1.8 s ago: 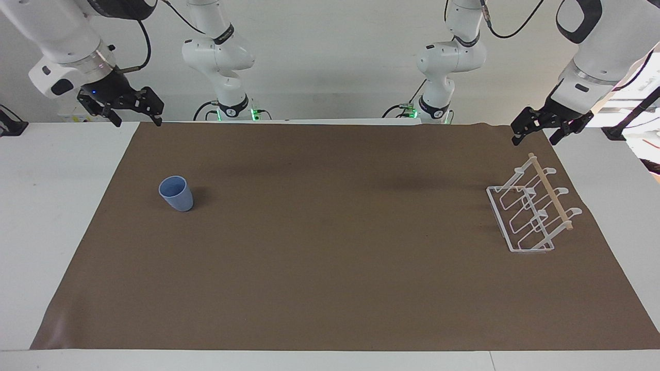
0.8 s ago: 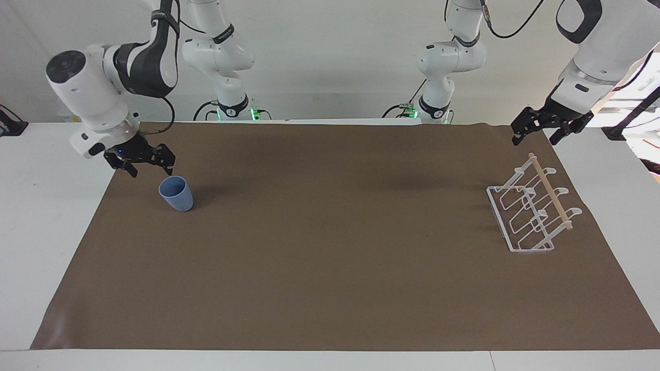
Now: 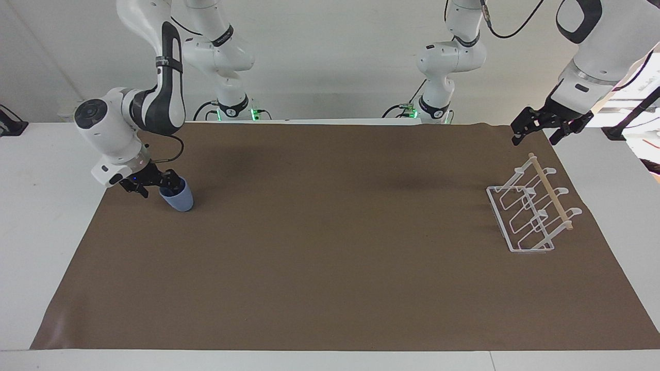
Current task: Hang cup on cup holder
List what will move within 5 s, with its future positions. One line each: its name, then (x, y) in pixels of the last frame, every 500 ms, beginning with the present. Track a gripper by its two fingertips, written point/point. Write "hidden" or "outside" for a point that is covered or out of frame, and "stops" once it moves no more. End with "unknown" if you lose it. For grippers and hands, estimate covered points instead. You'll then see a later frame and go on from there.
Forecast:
blue cup: (176, 193) (178, 194) (200, 186) (280, 167) (351, 150) (380, 139) (383, 138) stops
robot's left gripper: (517, 141)/(552, 141) (516, 139)/(550, 138) (513, 144)/(539, 133) (474, 149)/(483, 128) (435, 139)/(434, 113) (400, 147)/(399, 121) (393, 156)/(392, 130) (392, 160)/(390, 134) (391, 161)/(390, 137) (393, 161)/(393, 145) (394, 161)/(394, 145)
robot's right gripper: (148, 195)/(176, 193) (161, 197)/(172, 196) (182, 192)/(183, 192) (270, 173)/(271, 173) (342, 155)/(343, 155) (373, 142)/(374, 142) (375, 141)/(376, 141) (375, 141)/(376, 141) (375, 141)/(376, 141) (376, 141)/(377, 141) (367, 144)/(379, 140)

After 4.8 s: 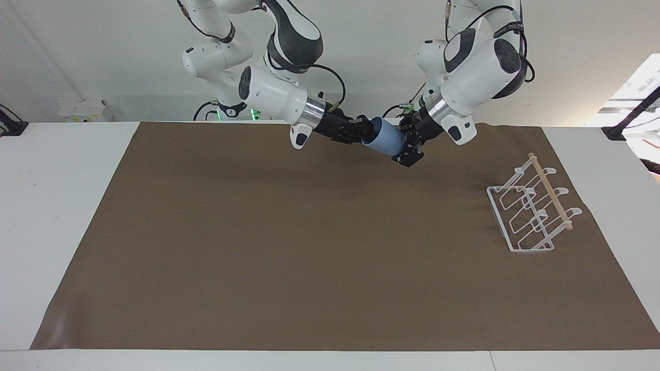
blue cup: (385, 137) (387, 138) (428, 151) (488, 166) (530, 178) (542, 185) (557, 194) (552, 199) (548, 205) (543, 211) (532, 220)
robot's left gripper: (394, 161)/(394, 145) (397, 162)/(396, 146) (447, 169)/(446, 152) (526, 173)/(522, 155) (563, 177)/(557, 158) (576, 184)/(567, 164) (592, 192)/(582, 172) (588, 197)/(578, 177) (582, 205)/(573, 186) (580, 210)/(572, 191) (580, 221)/(568, 190)
robot's right gripper: (373, 142)/(379, 140) (319, 150)/(338, 142) (220, 157)/(246, 153) (144, 138)/(179, 140) (118, 128)/(155, 132) (120, 129)/(157, 132) (134, 130)/(171, 131) stops

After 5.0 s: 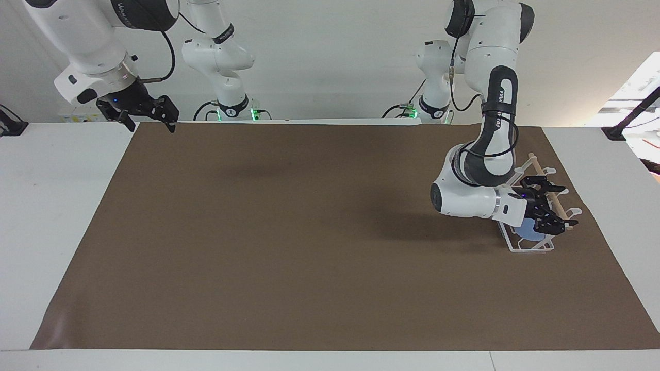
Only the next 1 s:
robot's left gripper: (580, 221)/(568, 190) (569, 203)/(559, 172) (544, 194)/(550, 164)

